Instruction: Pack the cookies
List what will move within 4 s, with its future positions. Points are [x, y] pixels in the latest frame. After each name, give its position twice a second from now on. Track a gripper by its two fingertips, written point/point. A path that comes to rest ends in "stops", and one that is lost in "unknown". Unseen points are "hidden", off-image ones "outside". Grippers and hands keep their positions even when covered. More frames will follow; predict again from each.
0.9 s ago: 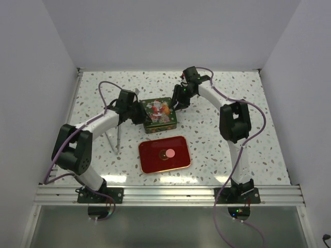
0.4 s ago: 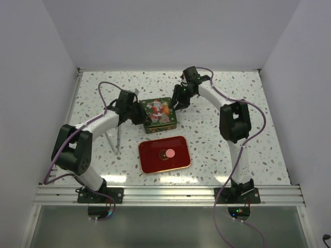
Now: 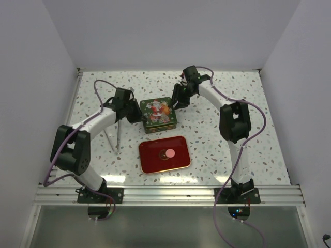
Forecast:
robot's left gripper: [146, 119]/[146, 119] [144, 118]/[144, 118] [140, 115]/[140, 115] [118, 102]/[134, 97] [88, 116]/[106, 109] [87, 134]/[105, 128] [91, 129]/[109, 125] [96, 119]/[113, 118] unknown
robot's right gripper: [169, 107]/[174, 109] [169, 106]/[175, 108] [169, 102]/[175, 105] [171, 90]/[181, 92] [185, 107]/[198, 107] [192, 115]/[207, 115] [189, 120]/[204, 118] [190, 121]/[204, 119] unknown

